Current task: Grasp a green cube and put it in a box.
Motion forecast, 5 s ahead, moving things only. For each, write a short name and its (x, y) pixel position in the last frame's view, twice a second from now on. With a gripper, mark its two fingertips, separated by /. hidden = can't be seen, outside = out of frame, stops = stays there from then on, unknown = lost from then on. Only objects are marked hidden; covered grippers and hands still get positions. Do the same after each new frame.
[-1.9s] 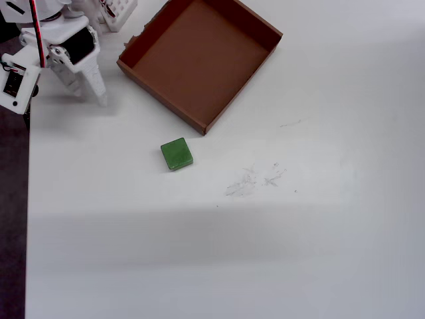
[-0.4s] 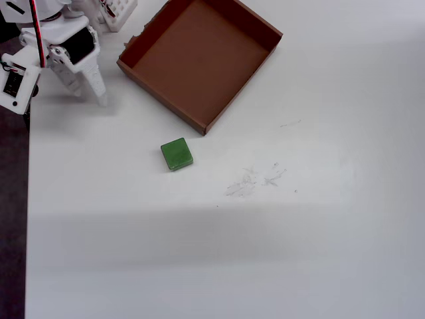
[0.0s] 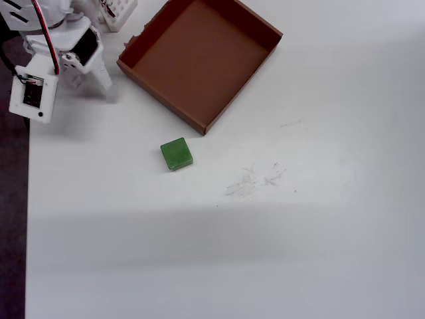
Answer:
white robot gripper: (110, 90)/(80, 88) (105, 103)/(69, 104) (161, 101)/(122, 108) (172, 113)/(133, 121) (180, 138)/(142, 146) (193, 139)/(155, 148) (197, 137)/(159, 147) (200, 145)/(161, 154) (199, 146)/(161, 156) (197, 146)/(160, 157) (194, 147)/(162, 157)

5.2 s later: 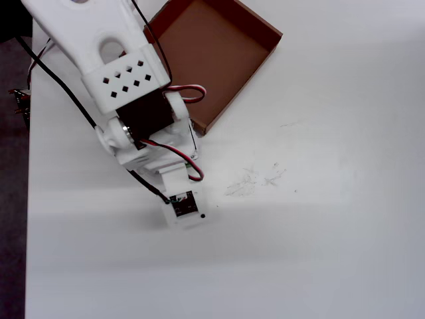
green cube: (178, 154) (179, 155) hidden (231, 70) (234, 62) (232, 55) (225, 51) (220, 47) stops
white robot gripper: (193, 148)/(164, 158) (193, 149)/(165, 158) (202, 115)/(173, 129) (228, 72)/(203, 91) (245, 51)/(224, 73) (242, 44)/(221, 66) (236, 40)/(214, 62) (222, 42)/(199, 62) (178, 66)/(155, 75) (135, 90)/(111, 88) (110, 104)/(83, 95)

